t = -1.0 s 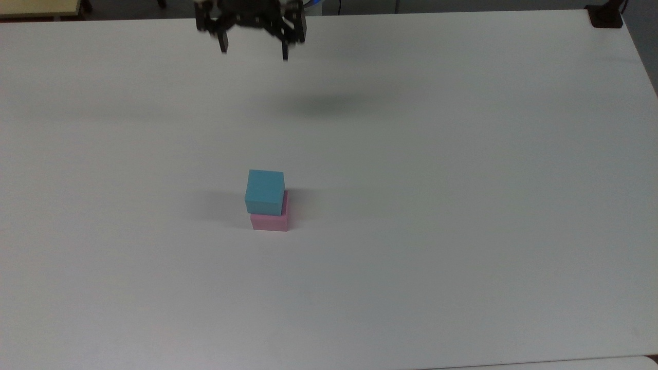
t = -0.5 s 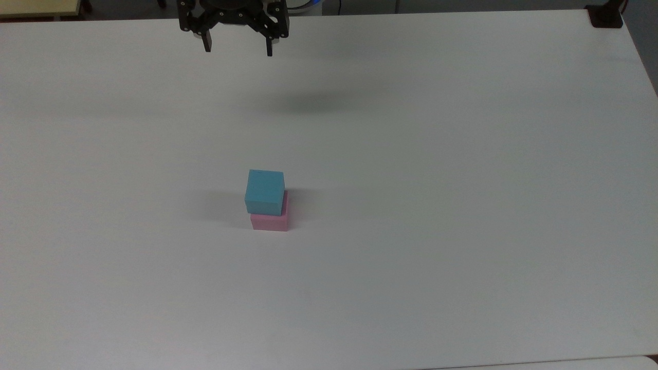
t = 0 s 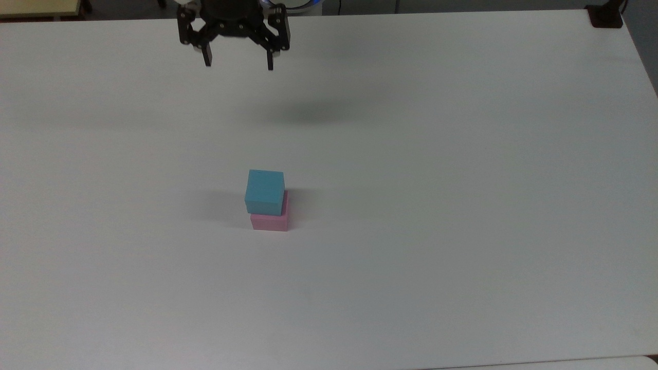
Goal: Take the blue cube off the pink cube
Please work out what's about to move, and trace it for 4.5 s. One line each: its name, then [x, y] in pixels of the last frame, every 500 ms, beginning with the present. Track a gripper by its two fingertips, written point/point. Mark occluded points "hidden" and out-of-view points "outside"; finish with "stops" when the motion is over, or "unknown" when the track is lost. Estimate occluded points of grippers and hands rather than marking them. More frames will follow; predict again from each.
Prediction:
blue cube: [265, 192] [265, 192] [265, 192] [267, 195] [263, 165] [270, 91] [273, 75] [276, 86] [276, 91] [276, 91]
gripper: [213, 64]/[269, 67] [223, 145]/[275, 147] [243, 187]/[292, 188] [255, 205]/[285, 206] [249, 174]/[282, 175] [258, 96]/[287, 93] [264, 86]/[290, 82] [266, 98]/[292, 94] [255, 99]/[296, 93] unknown

